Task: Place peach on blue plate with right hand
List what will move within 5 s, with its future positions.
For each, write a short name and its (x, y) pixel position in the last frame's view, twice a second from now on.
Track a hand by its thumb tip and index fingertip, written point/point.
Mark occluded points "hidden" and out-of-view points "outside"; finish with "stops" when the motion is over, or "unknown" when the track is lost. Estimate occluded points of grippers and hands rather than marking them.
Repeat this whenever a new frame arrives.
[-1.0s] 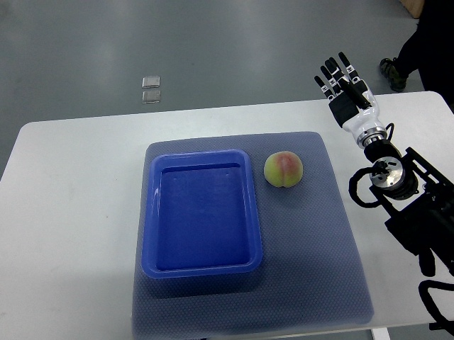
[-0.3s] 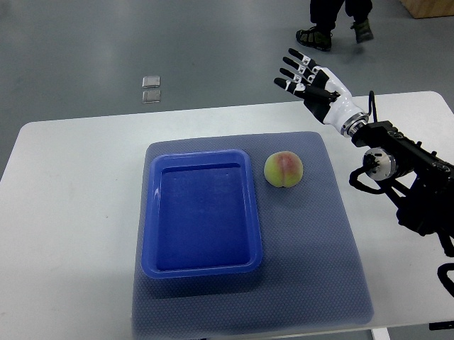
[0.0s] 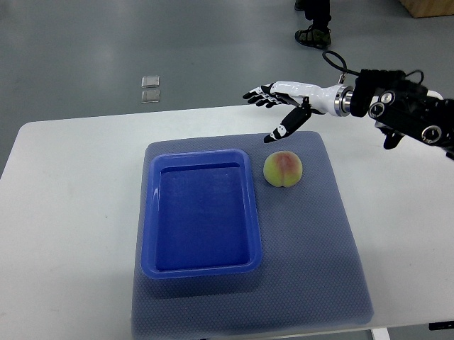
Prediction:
yellow-red peach: (283, 169) (283, 169) (283, 169) (282, 173) (299, 121) (294, 95) (251, 128) (209, 160) (204, 185) (205, 198) (204, 198)
right robot hand: (266, 140)/(248, 101) (299, 150)/(261, 120) (293, 174)/(258, 146) (288, 187)/(263, 164) (305, 139)/(277, 115) (300, 114)/(270, 88) (257, 146)/(229, 121) (213, 178)/(189, 153) (209, 201)/(184, 177) (212, 212)/(182, 185) (201, 205)/(167, 168)

